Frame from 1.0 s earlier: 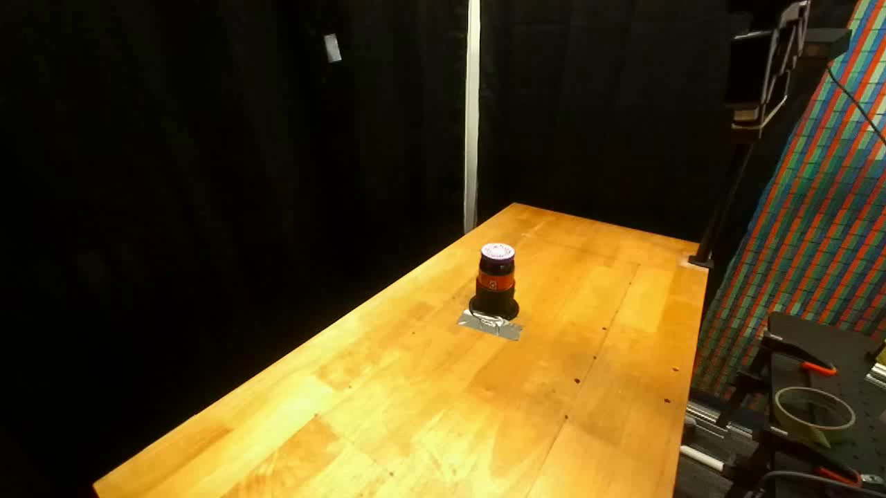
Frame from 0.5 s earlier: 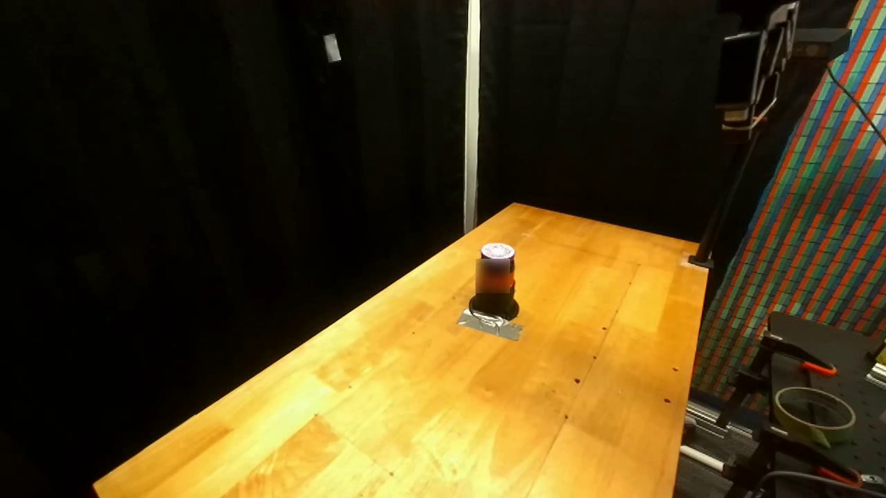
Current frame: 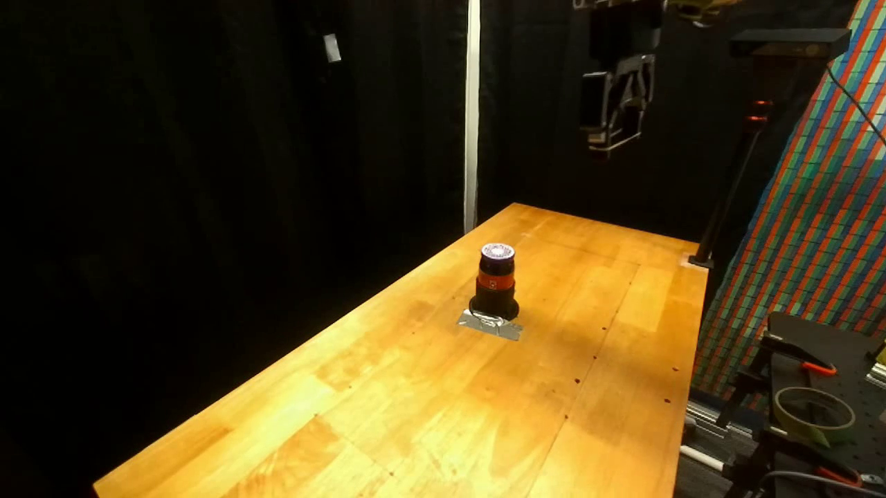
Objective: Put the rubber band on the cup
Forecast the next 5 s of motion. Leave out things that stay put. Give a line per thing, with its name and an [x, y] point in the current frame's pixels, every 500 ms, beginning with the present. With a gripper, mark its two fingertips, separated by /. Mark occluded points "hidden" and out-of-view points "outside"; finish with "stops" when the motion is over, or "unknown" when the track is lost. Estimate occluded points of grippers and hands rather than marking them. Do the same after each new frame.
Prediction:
rubber band: [615, 142] [536, 187] [505, 214] [492, 229] [491, 240] [500, 247] [509, 254] [506, 262] [505, 265] [512, 263] [516, 263]
gripper: [627, 139]/[599, 158] [551, 185]/[520, 200] [524, 209]/[492, 224] [508, 226]/[477, 241] [505, 238]/[474, 254] [517, 248]/[487, 263] [532, 256]/[504, 271] [525, 266]/[497, 281] [529, 261]/[501, 277] [544, 255]/[516, 270] [550, 265]/[528, 280]

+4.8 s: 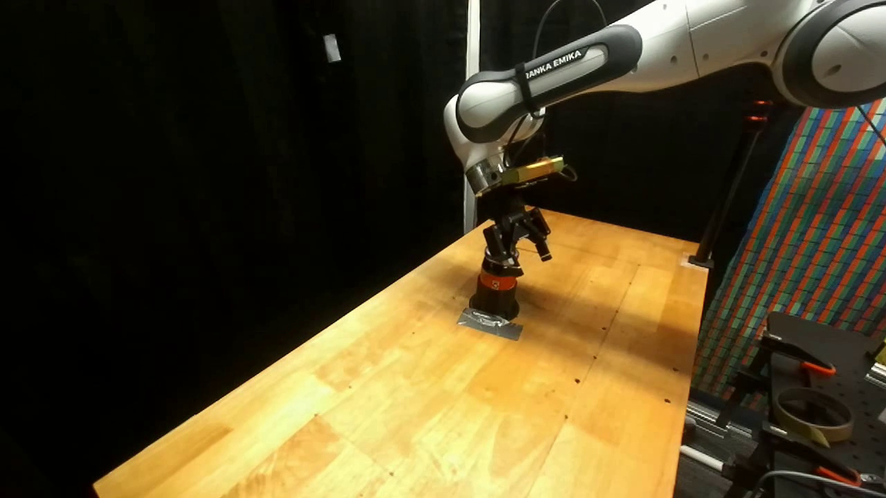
gripper: [548, 260]/[522, 275] [554, 271]/[541, 280] [551, 281]/[547, 283] [549, 290]/[545, 292] [545, 286]/[541, 288] [534, 289]/[530, 291] [532, 284]/[528, 285] [531, 275]/[527, 276] [529, 268]/[525, 269] [525, 263]/[522, 263] [532, 265]/[529, 265]

